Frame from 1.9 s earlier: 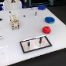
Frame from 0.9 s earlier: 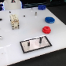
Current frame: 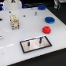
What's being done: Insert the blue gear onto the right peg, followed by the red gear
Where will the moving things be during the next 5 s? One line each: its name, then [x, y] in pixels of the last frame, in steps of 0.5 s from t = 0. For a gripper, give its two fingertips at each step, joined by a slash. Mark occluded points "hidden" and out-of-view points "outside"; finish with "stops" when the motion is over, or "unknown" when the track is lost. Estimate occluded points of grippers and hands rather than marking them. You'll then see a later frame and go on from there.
blue gear: [50, 20] [50, 20] [50, 20] [50, 20] [50, 20] [50, 20] [50, 20] [50, 20] [51, 20] [53, 19] [54, 16]
gripper: [57, 11]/outside [52, 18]/[64, 17] [49, 19]/[63, 19] [46, 20]/[59, 20] [44, 23]/[58, 22] [44, 24]/[57, 23] [43, 24]/[56, 23] [43, 24]/[56, 23] [44, 24]/[55, 24] [46, 24]/[55, 23] [48, 19]/[58, 18]

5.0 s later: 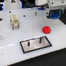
blue gear: [54, 16] [54, 15] [53, 17] [51, 22] [49, 30] [47, 32] [45, 34] [44, 35] [43, 36] [42, 36] [42, 37]
gripper: [48, 19]/[58, 18] [46, 17]/[58, 16] [44, 18]/[57, 17] [41, 24]/[56, 23] [38, 33]/[53, 32] [33, 39]/[49, 37] [31, 41]/[46, 40] [31, 40]/[47, 39] [30, 40]/[46, 38] [30, 41]/[45, 39] [29, 41]/[45, 39]

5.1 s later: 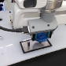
blue gear: [41, 37] [41, 37] [42, 35] [42, 37] [42, 39] [41, 41] [41, 42] stops
gripper: [29, 41]/[44, 40] [29, 42]/[44, 40] [30, 40]/[46, 38] [29, 42]/[45, 41] [30, 44]/[45, 42] [29, 47]/[44, 45] [29, 48]/[44, 47] [29, 42]/[51, 39] [32, 32]/[53, 30] [36, 28]/[54, 26] [37, 30]/[53, 29]

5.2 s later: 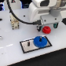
red gear: [47, 30] [47, 30] [48, 30] [49, 30] [51, 26] [53, 24] [50, 27] [46, 30] [45, 35] [43, 37] [43, 35]
gripper: [36, 33]/[53, 31] [37, 35]/[53, 32] [37, 35]/[53, 32] [41, 34]/[49, 33] [44, 30]/[52, 29] [46, 27]/[55, 25] [42, 28]/[52, 27] [37, 33]/[48, 31] [35, 39]/[45, 37] [33, 41]/[43, 39] [33, 38]/[44, 37]

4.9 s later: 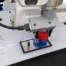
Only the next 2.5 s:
red gear: [43, 36] [43, 35] [42, 37] [41, 38] [41, 40] [41, 40]
gripper: [33, 39]/[44, 38] [33, 37]/[44, 36] [32, 41]/[42, 40] [31, 42]/[41, 41] [31, 44]/[41, 43] [27, 41]/[47, 39]

